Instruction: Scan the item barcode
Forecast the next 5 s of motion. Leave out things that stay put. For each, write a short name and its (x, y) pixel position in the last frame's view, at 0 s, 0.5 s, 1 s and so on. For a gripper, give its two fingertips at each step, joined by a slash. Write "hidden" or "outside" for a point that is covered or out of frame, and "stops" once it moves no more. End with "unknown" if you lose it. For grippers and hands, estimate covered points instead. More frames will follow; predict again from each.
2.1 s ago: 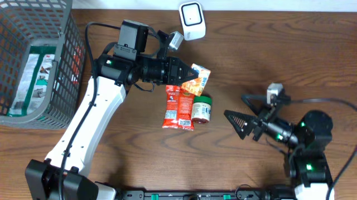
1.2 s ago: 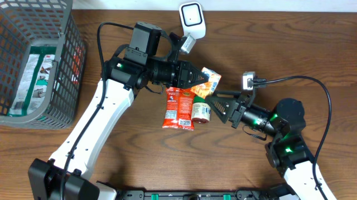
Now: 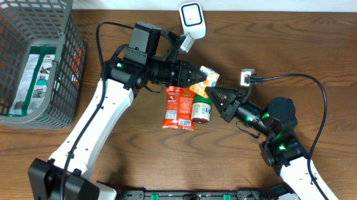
small orange box: (205, 81) (218, 89) (223, 98) (222, 103) (218, 105) stops
robot's left gripper: (203, 77)/(205, 77) (174, 63)/(188, 63) (145, 77)/(162, 76) stops
robot's right gripper: (207, 89)/(207, 88) (215, 99)/(215, 99) (225, 96)/(226, 96) (221, 102)/(224, 102) (216, 103)/(230, 102) (222, 104)/(225, 104) (226, 106)/(226, 106) (233, 106)/(233, 106) (221, 100)/(221, 100) (229, 103)/(229, 103) (231, 105)/(231, 105)

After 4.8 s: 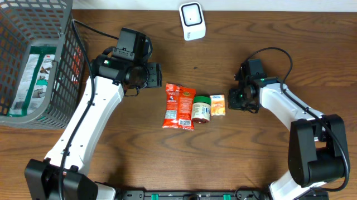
robot's left gripper: (143, 77)/(160, 77) (143, 77)/(160, 77) (143, 78)/(160, 77) (143, 78)/(160, 77) (143, 78)/(160, 77) (143, 77)/(160, 77) (120, 54)/(142, 53) outside/(18, 23) (33, 61)/(61, 56) (51, 69)/(73, 66) (62, 76)/(78, 74)
robot's right gripper: (232, 104)/(232, 104) (225, 103)/(225, 103) (224, 104)/(224, 104) (228, 108)/(228, 108) (223, 109)/(223, 109) (220, 108)/(224, 108) (229, 98)/(251, 100) (230, 99)/(254, 102) stops

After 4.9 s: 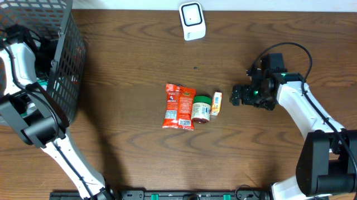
thin red stick packet: (76, 66) (75, 66) (63, 57) (39, 25) (84, 46) (149, 98) (150, 102) (151, 104) (152, 106) stops
robot's left gripper: (60, 74)/(77, 72) (67, 73)/(77, 72) (71, 71)/(72, 71) (22, 38)/(23, 38) (108, 63)/(109, 63) (147, 107)/(148, 107) (147, 110)/(148, 110) (142, 112)/(162, 110) (152, 104)/(153, 104) (15, 19)/(46, 10) (4, 76)/(33, 65)

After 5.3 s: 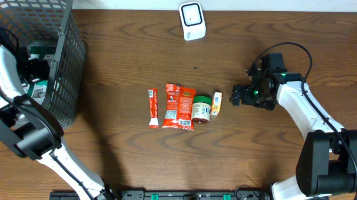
large green and white packet: (35, 82) (35, 82) (35, 80) (11, 71) (59, 61) (110, 71) (130, 96) (134, 101) stops
pale mint packet: hidden hidden hidden hidden (107, 78) (119, 89) (141, 108) (145, 112) stops
robot's left gripper: (23, 88)/(50, 80) (32, 95)/(58, 88) (43, 87)/(45, 87) outside (50, 52)/(54, 51) (135, 97)/(138, 97) (137, 105)/(145, 103) (139, 96)/(141, 96) (141, 112)/(143, 112) (141, 96)/(144, 95) (145, 106)/(148, 106)

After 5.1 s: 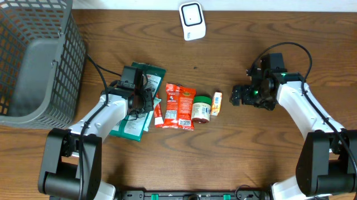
robot's left gripper: (145, 106)/(148, 105) (130, 94)/(137, 93) (120, 104)/(142, 101) stops
robot's right gripper: (231, 99)/(254, 102) (231, 99)/(254, 102) (231, 99)/(254, 102) (231, 99)/(254, 102) (231, 99)/(254, 102) (230, 97)/(254, 100) (230, 97)/(254, 99) (230, 97)/(254, 100) (240, 103)/(253, 106) (229, 84)/(244, 87) (215, 88)/(230, 91)

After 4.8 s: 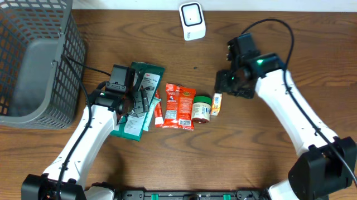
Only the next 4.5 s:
small orange box: (216, 103) (216, 103) (216, 103) (218, 104) (225, 108) (232, 107) stops
robot's right gripper: (216, 87)/(233, 90) (214, 90)/(228, 93) (214, 94)/(225, 97) (214, 97)/(223, 99) (230, 101)/(232, 102) (236, 99)/(240, 99) (229, 99)/(245, 100) (255, 95)/(255, 95) (245, 108)/(245, 108) (245, 104)/(245, 104)

